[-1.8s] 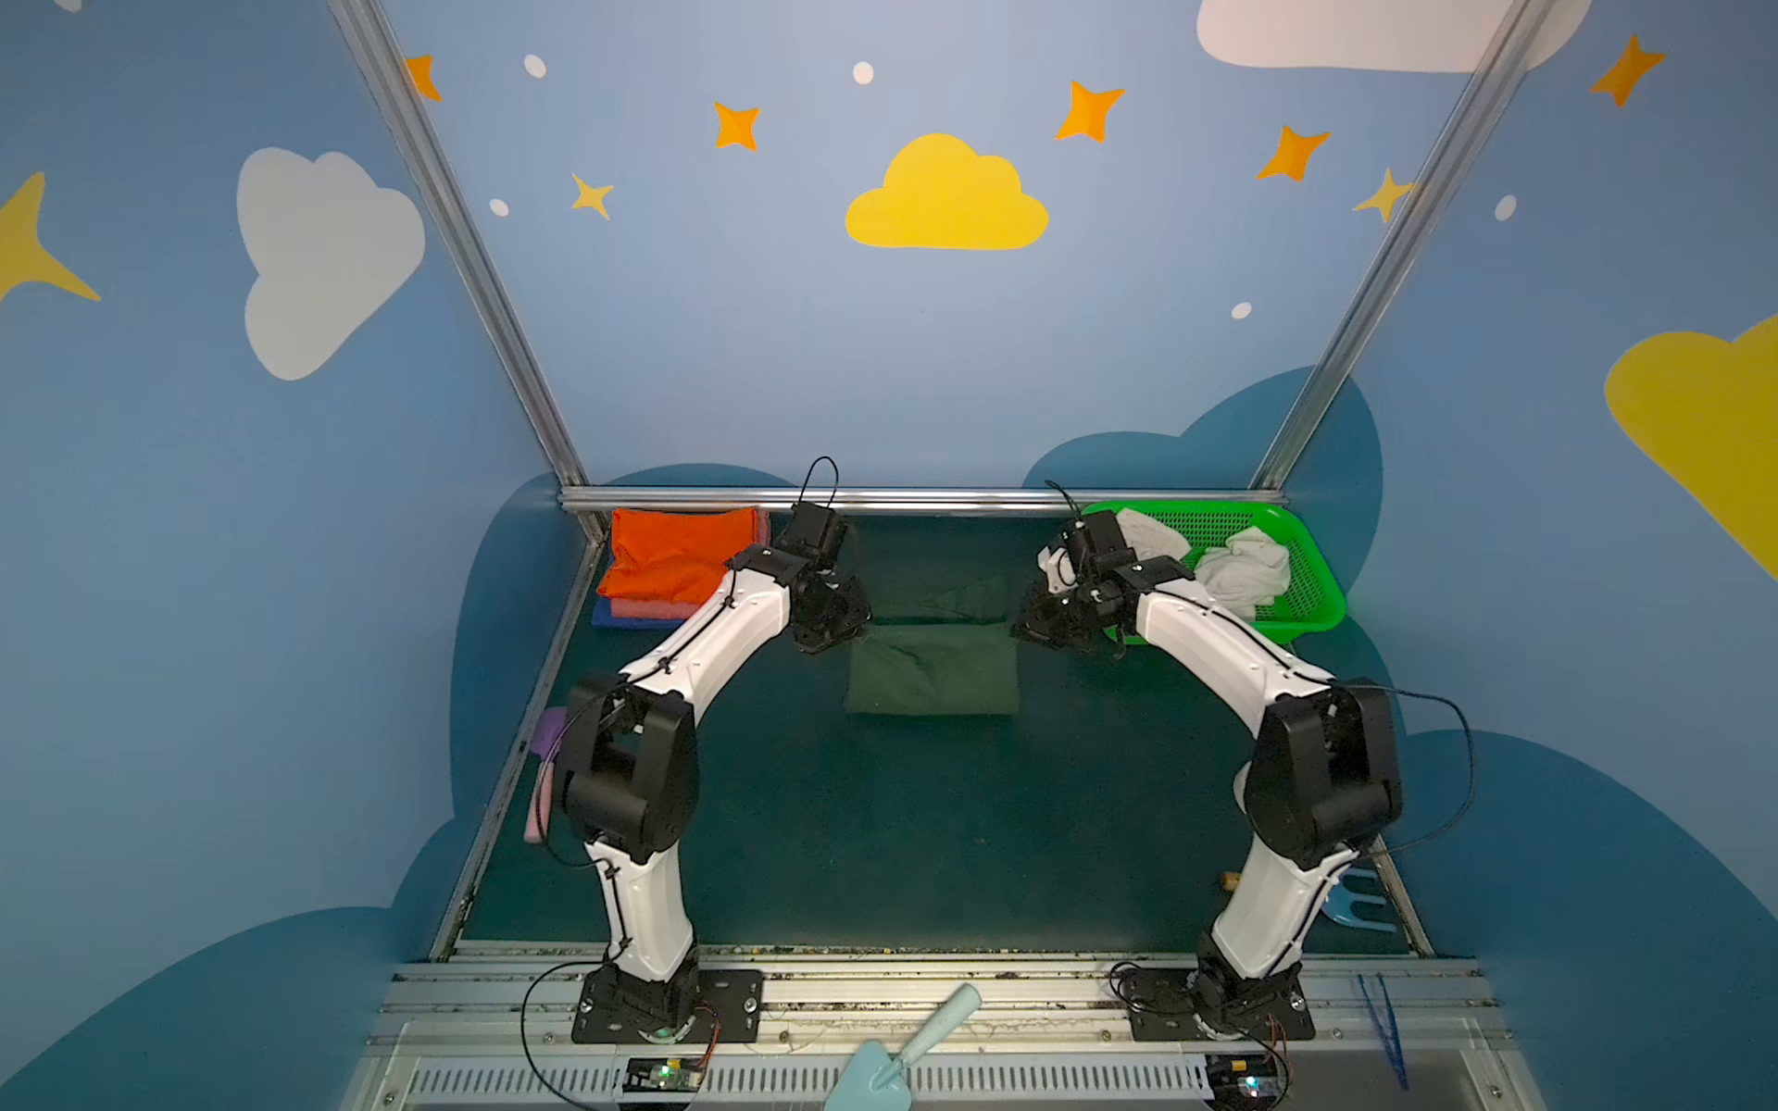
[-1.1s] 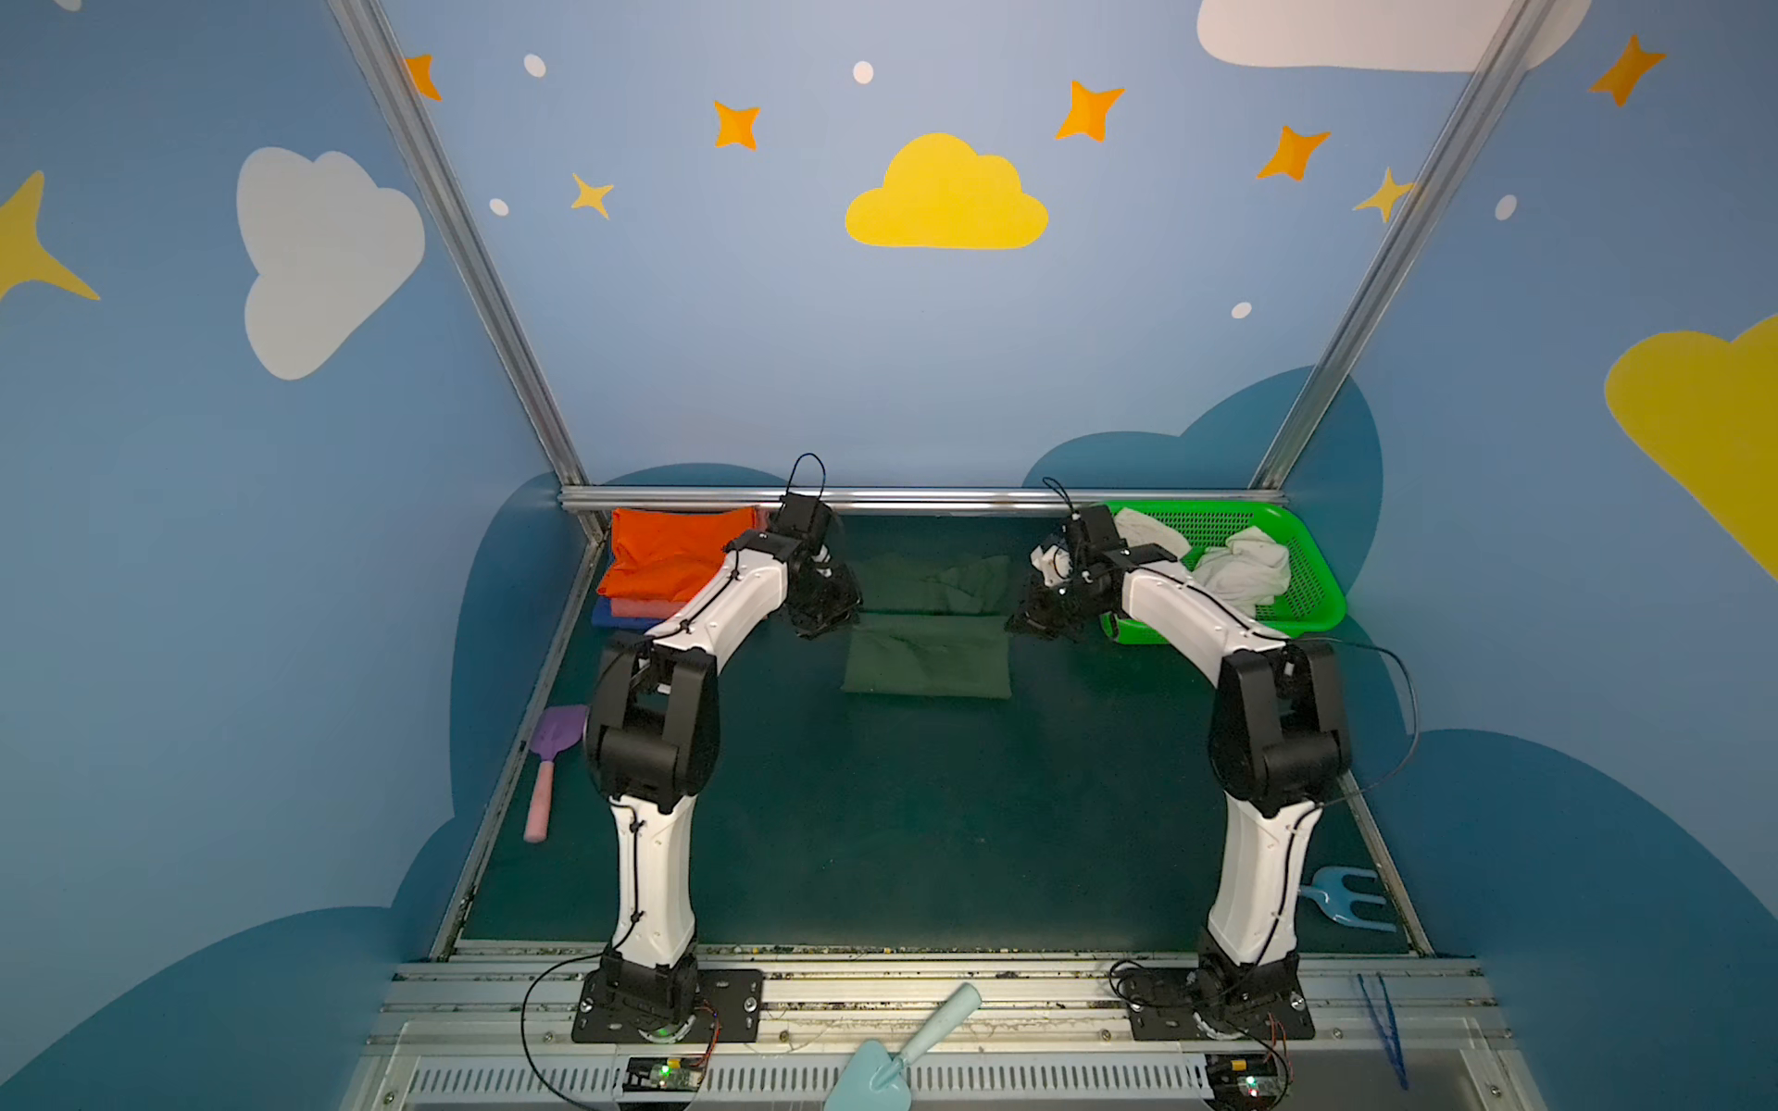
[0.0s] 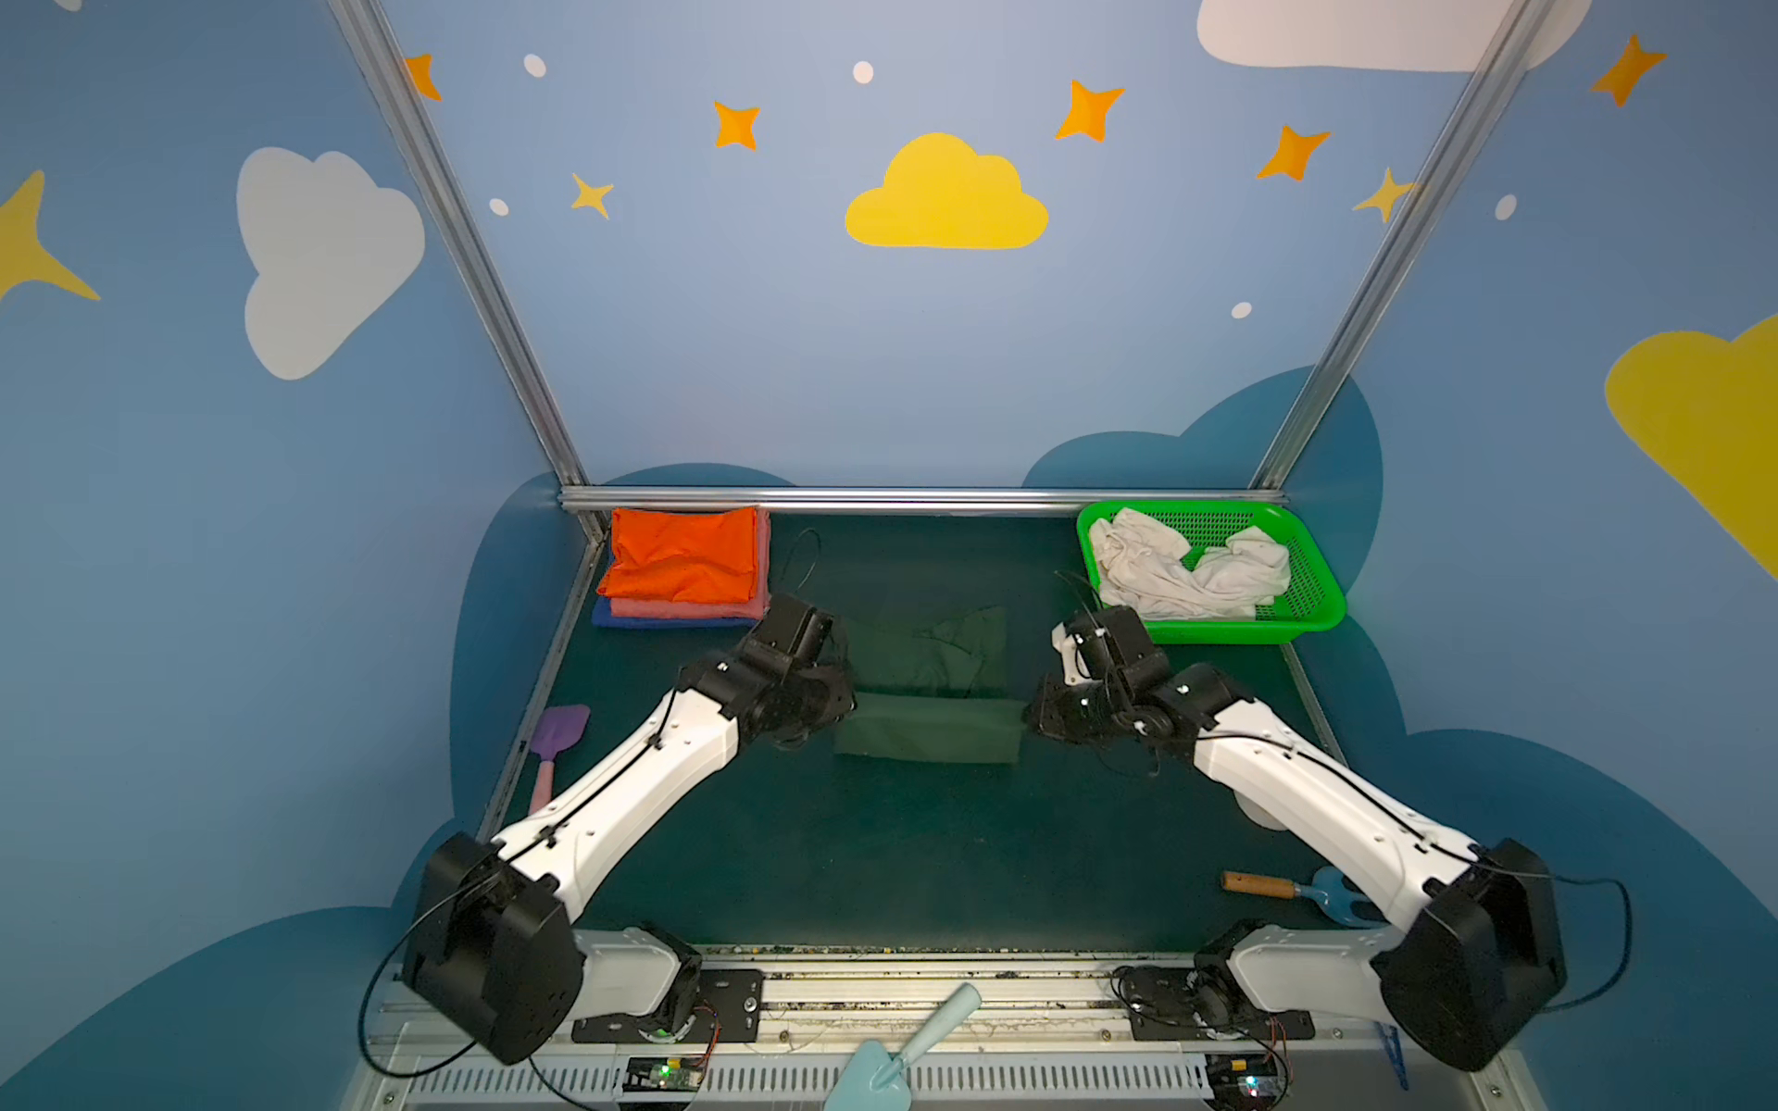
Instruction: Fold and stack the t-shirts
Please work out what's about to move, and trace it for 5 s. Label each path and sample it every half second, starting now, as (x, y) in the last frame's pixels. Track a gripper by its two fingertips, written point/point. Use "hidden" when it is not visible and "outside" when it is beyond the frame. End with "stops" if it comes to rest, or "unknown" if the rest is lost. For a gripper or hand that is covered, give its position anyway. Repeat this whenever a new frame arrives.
left gripper: (853, 697)/(850, 705) (856, 642)/(853, 650) (856, 617)/(853, 625) (873, 615)/(868, 623) (885, 613)/(879, 622) (877, 610)/(869, 620) (871, 612)/(863, 623) (870, 613)/(861, 624) (868, 616)/(862, 628) (866, 630)/(866, 643) (878, 625)/(875, 639)
right gripper: (1025, 711)/(1028, 719) (1006, 642)/(1008, 650) (997, 614)/(1000, 622) (979, 617)/(983, 625) (962, 620)/(968, 629) (955, 625)/(960, 633) (930, 652)/(937, 660) (899, 679)/(907, 687) (930, 652)/(936, 663) (991, 630)/(994, 647) (975, 644)/(978, 658)

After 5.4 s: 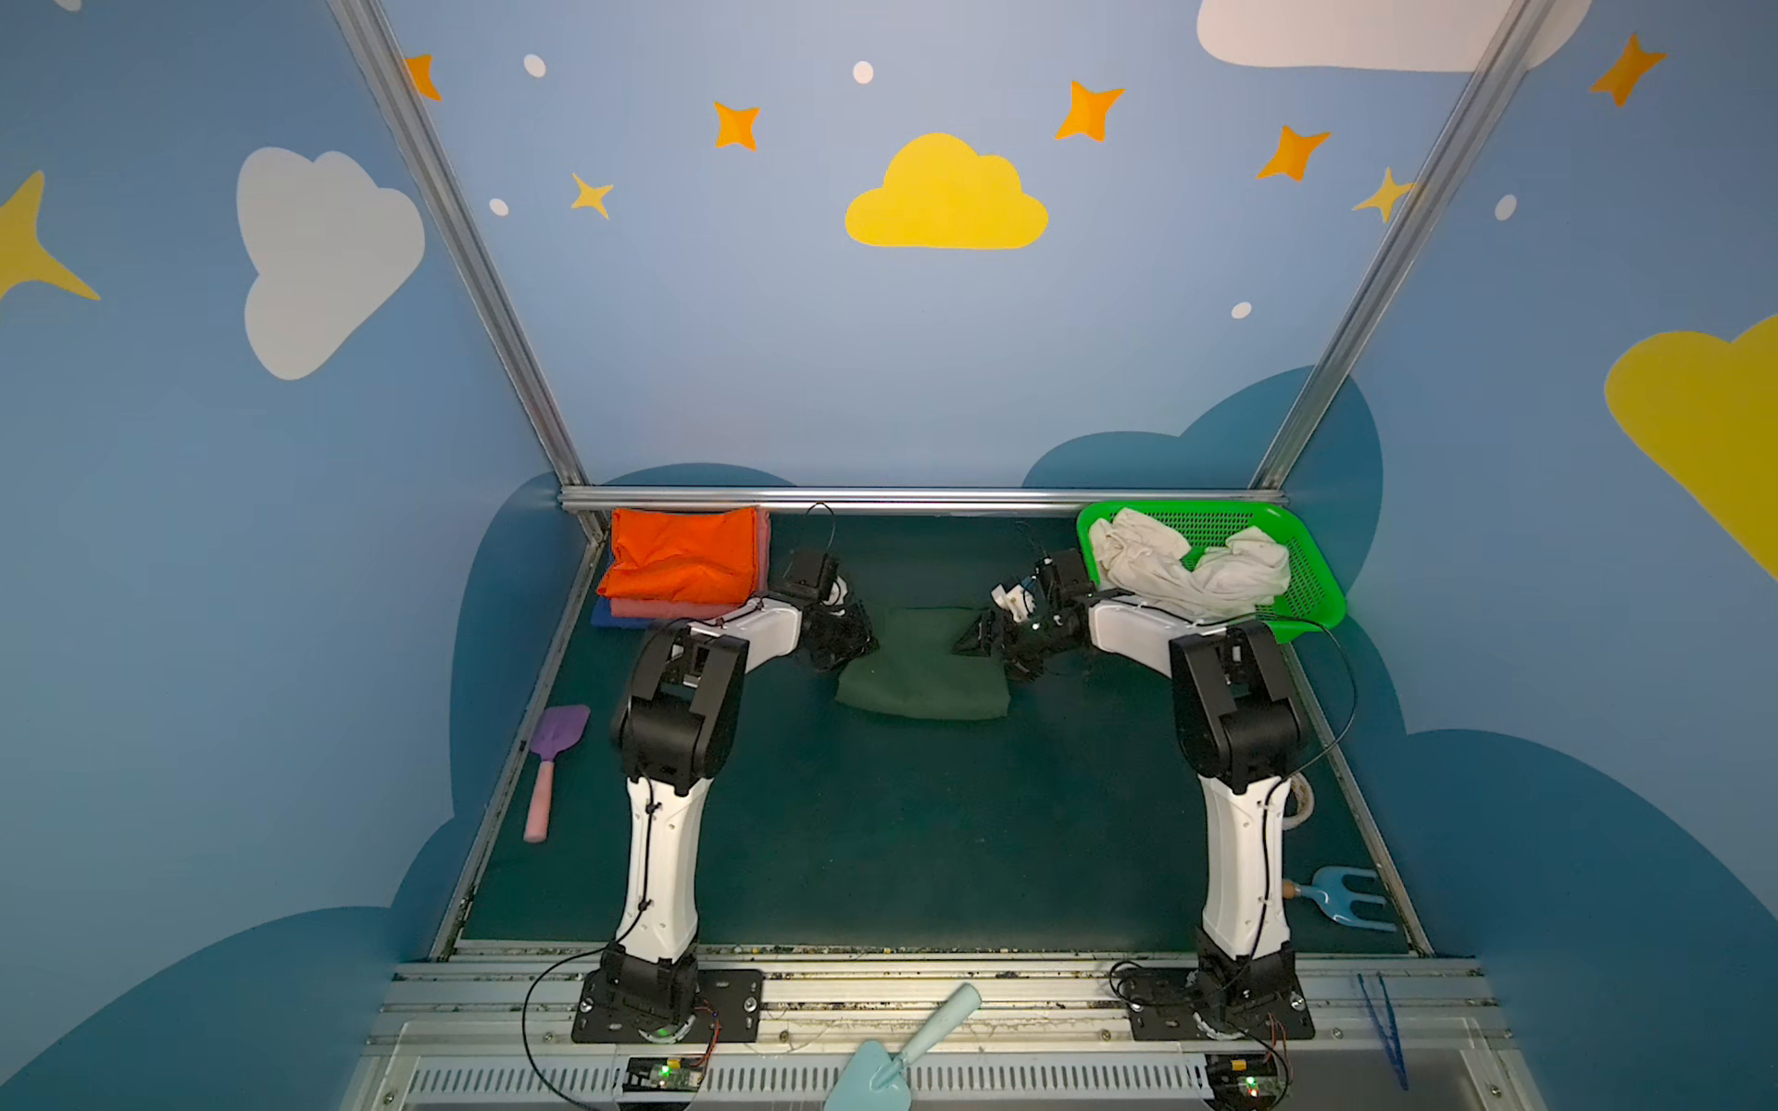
dark green t-shirt: (922, 664) (892, 645) (857, 613) (819, 578) (782, 543) (748, 542) (715, 549) (694, 553) stops
left gripper: (875, 639)/(870, 653) (843, 616)/(837, 625) (817, 577)/(812, 586) (793, 534)/(789, 544) (769, 492)/(766, 503) (727, 498)/(723, 509) (681, 517)/(676, 528) (648, 521)/(641, 536) (653, 503)/(641, 522) (683, 521)/(672, 541) (716, 619)/(714, 640)
right gripper: (956, 642)/(961, 655) (1000, 646)/(998, 662) (1012, 645)/(1010, 662) (1017, 642)/(1016, 659) (1021, 639)/(1021, 656) (1019, 643)/(1018, 659) (1014, 647)/(1012, 664) (1009, 650)/(1007, 667) (1040, 637)/(1038, 656) (1106, 630)/(1100, 653) (1132, 672)/(1126, 694)

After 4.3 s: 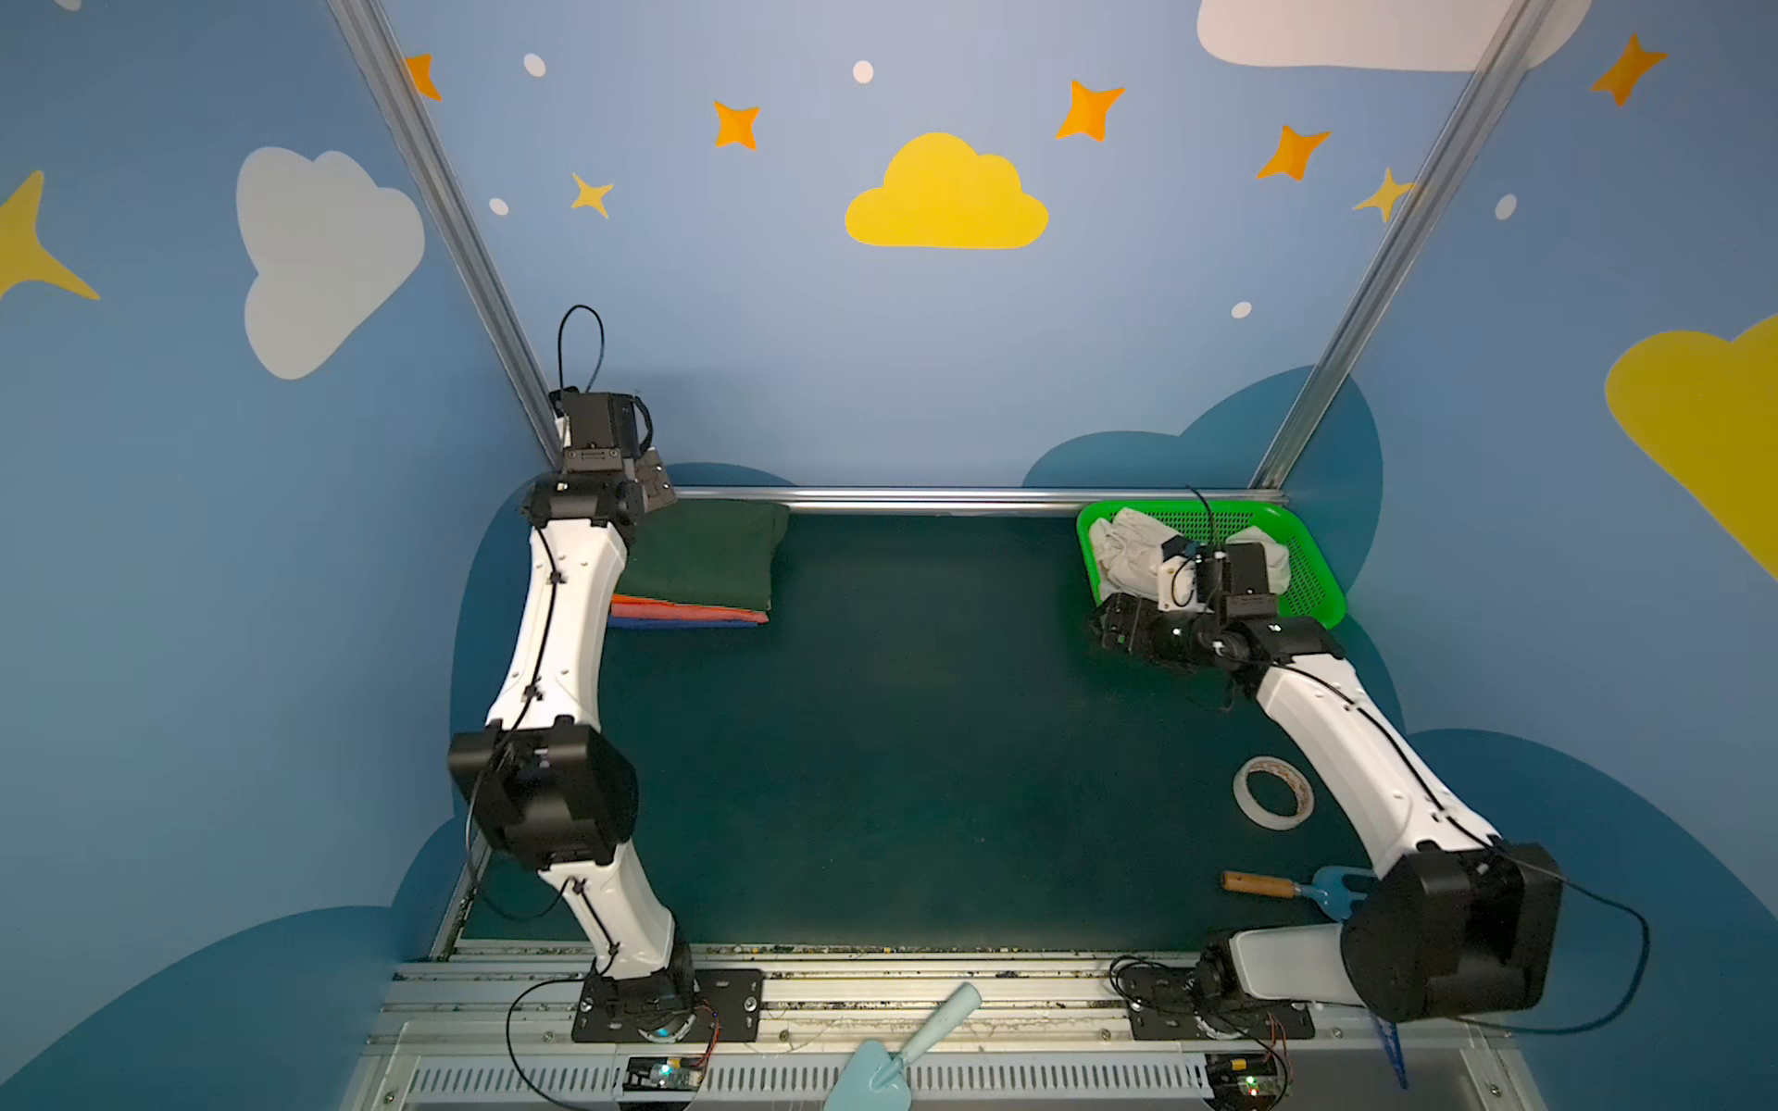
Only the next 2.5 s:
left gripper: (672, 489)/(658, 508) (705, 587)/(700, 607) (737, 678)/(739, 700) (740, 682)/(742, 704) stops
right gripper: (1097, 617)/(1092, 639) (1123, 658)/(1118, 681) (1147, 697)/(1141, 719) (1139, 694)/(1135, 716) (1132, 691)/(1128, 714) (1125, 689)/(1122, 711)

